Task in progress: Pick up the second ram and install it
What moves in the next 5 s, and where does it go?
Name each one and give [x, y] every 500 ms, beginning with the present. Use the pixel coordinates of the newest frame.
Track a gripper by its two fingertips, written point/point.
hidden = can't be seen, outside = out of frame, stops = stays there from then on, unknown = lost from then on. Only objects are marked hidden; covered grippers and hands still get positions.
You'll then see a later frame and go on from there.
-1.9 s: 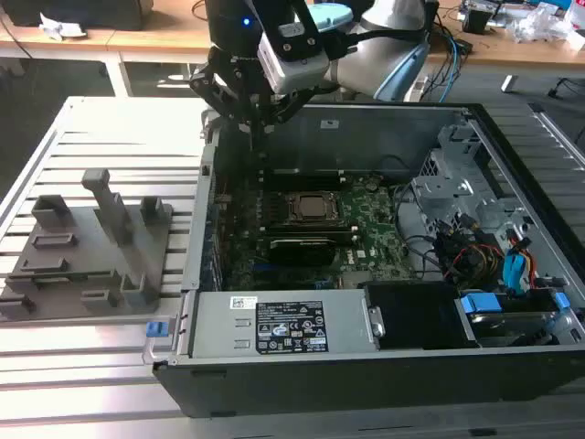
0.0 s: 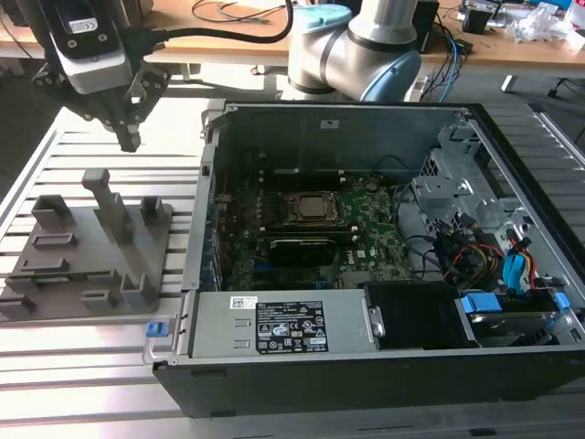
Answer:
gripper: [128, 168]/[128, 168] [105, 169]/[104, 169] [63, 170]/[62, 170] [37, 171]/[37, 171] [35, 171]/[34, 171] [30, 174]/[29, 174] [12, 194]/[12, 194] stops

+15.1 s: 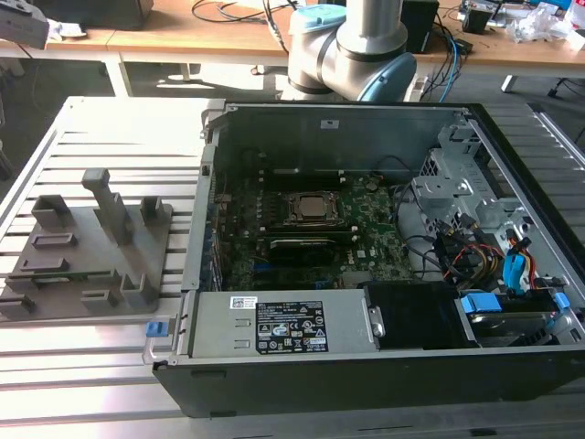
gripper: outside outside outside [4, 192]/outside [4, 192]/outside [6, 195]/outside [10, 200]/outside [13, 205]/[2, 223] [16, 208]/[5, 226] [19, 213]/[9, 231] [22, 217]/[12, 235]

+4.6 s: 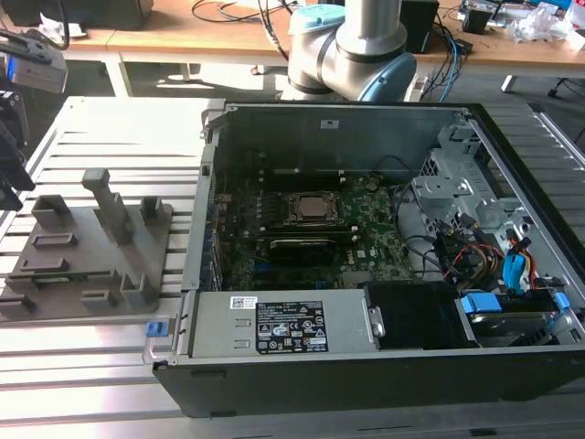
gripper: [20, 213]/[9, 232] [23, 217]/[12, 236] [27, 223]/[17, 241] [28, 227]/[20, 245] [30, 230]/[23, 248] [34, 236]/[28, 254] [40, 244]/[34, 262] [42, 253]/[36, 271] [44, 256]/[38, 274] [46, 258]/[40, 276] [48, 262]/[43, 280]

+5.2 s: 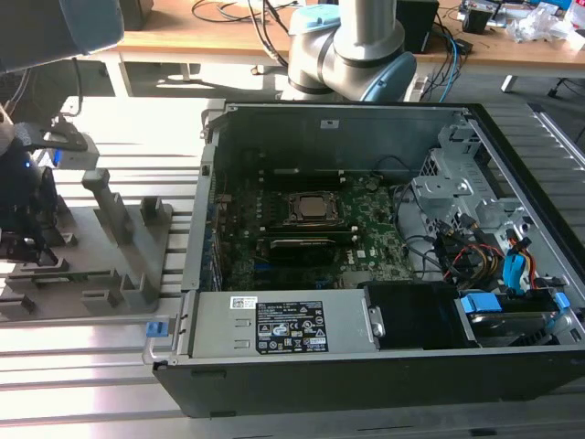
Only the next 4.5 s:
gripper: [50, 265]/[44, 283] [54, 275]/[49, 292] [59, 284]/[54, 301] [59, 288]/[55, 305] [61, 290]/[57, 307] [60, 296]/[59, 299] stops

